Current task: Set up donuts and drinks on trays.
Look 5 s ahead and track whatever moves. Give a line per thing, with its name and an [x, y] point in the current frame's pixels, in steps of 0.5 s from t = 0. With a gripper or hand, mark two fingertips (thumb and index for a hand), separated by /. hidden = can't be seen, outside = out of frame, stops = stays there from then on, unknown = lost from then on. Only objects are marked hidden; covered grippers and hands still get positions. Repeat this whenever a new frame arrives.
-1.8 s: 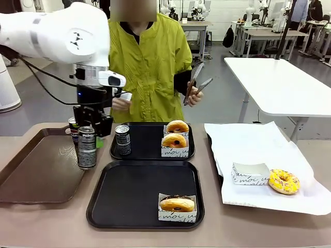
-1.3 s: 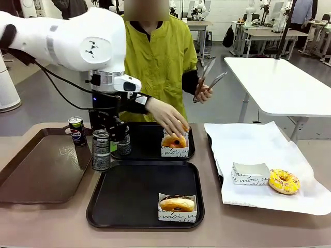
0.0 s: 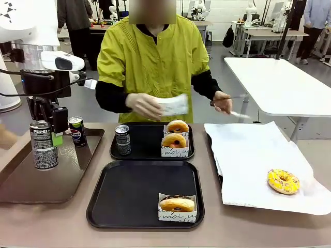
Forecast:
black Pepsi can: [44, 145] [45, 146] [72, 149] [99, 152] [106, 160] [99, 161] [76, 152] [70, 150] [66, 148] [78, 151] [107, 158]
white paper box with lettering: [171, 105] [130, 104] [133, 102] [135, 104] [143, 104] [149, 104] [155, 111] [165, 149] [174, 180] stops
yellow sprinkled donut: [283, 181] [283, 181] [285, 183] [287, 185] [205, 121] [155, 87] [154, 104] [165, 144] [174, 176] stops
metal tongs: [231, 105] [253, 141] [266, 150] [269, 156] [214, 112] [182, 85] [188, 83] [202, 79] [211, 78] [200, 85] [194, 83]
human hand on the left: [160, 99]/[163, 109] [125, 95]/[123, 105] [125, 94]/[125, 103] [127, 96]/[126, 105] [134, 97]/[134, 106] [139, 97]/[140, 105] [143, 103]/[144, 112] [155, 139]/[154, 152] [158, 151]/[156, 164] [129, 108]/[125, 114] outside
human hand on the right: [229, 97]/[229, 112] [242, 129]/[251, 136] [251, 135]/[260, 144] [253, 140]/[263, 150] [216, 105]/[218, 113] [193, 83]/[191, 91] [195, 82]/[193, 91] [204, 81]/[202, 89] [209, 82]/[207, 90] [195, 92]/[197, 97] [187, 87]/[190, 95]
robot's left gripper: [57, 145]/[47, 138] [58, 146]/[48, 139] [88, 147]/[79, 140] [111, 153]/[103, 146] [123, 162]/[115, 155] [115, 162]/[107, 155] [79, 149]/[74, 141] [77, 148]/[71, 140] [77, 148]/[72, 141] [87, 152]/[82, 144] [121, 159]/[115, 150]

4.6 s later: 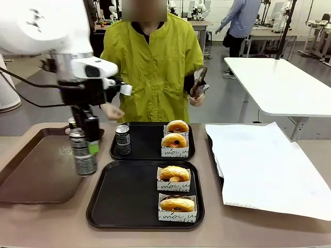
black Pepsi can: [83, 152] [113, 160] [116, 170] [118, 175] stops
human hand on the right: [192, 94]/[195, 98] [186, 85]/[189, 95] [185, 86]/[188, 95] [186, 88]/[190, 97] [189, 91]/[193, 99] [189, 91]/[193, 99] [189, 91]/[193, 100] stops
robot's left gripper: [96, 153]/[91, 144] [123, 161]/[116, 152] [125, 174]/[119, 164] [129, 179]/[120, 165] [132, 173]/[122, 157] [125, 155]/[110, 140] [105, 145]/[85, 132] [109, 147]/[89, 134] [102, 144]/[82, 133] [28, 133]/[3, 128] [12, 131]/outside

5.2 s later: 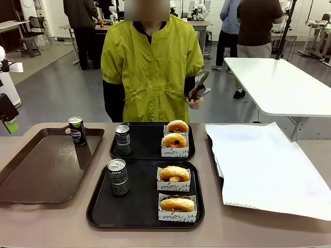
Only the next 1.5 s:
robot's left gripper: [13, 132]/outside outside outside outside

